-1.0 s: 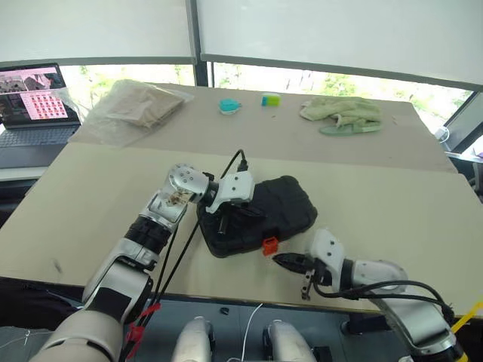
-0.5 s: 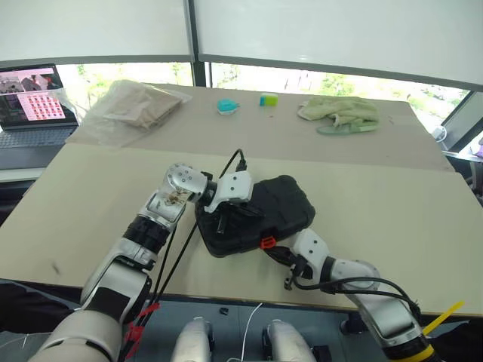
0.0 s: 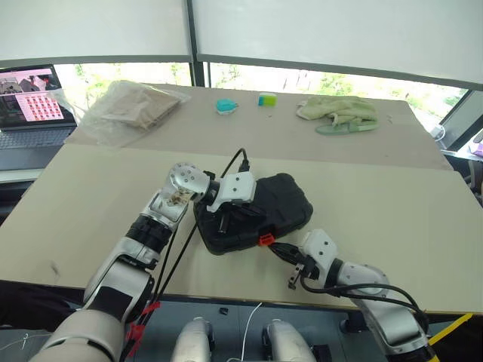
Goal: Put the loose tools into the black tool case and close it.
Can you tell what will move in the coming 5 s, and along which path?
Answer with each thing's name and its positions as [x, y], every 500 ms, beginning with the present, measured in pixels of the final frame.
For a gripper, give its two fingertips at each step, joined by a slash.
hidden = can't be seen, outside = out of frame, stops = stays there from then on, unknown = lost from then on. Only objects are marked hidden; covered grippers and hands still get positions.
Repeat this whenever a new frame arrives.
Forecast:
right gripper: [268, 246]/[270, 244] [266, 254]/[272, 246] [264, 260]/[276, 246] [263, 256]/[275, 245] [262, 251]/[274, 243] [262, 249]/[275, 242] [273, 259]/[290, 244] [269, 260]/[279, 250] [261, 249]/[265, 247] [260, 246]/[263, 244] [262, 245]/[265, 243]

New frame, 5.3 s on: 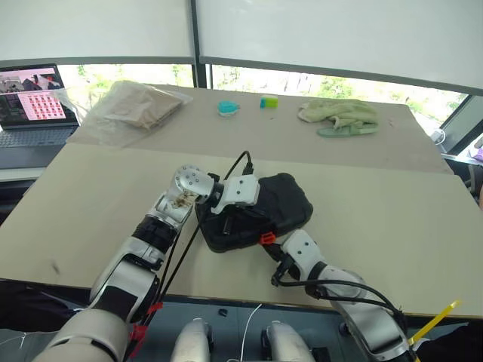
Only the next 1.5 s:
right gripper: [263, 244]/[266, 243] [263, 242]/[266, 240] [266, 232]/[269, 230] [265, 213]/[268, 210]

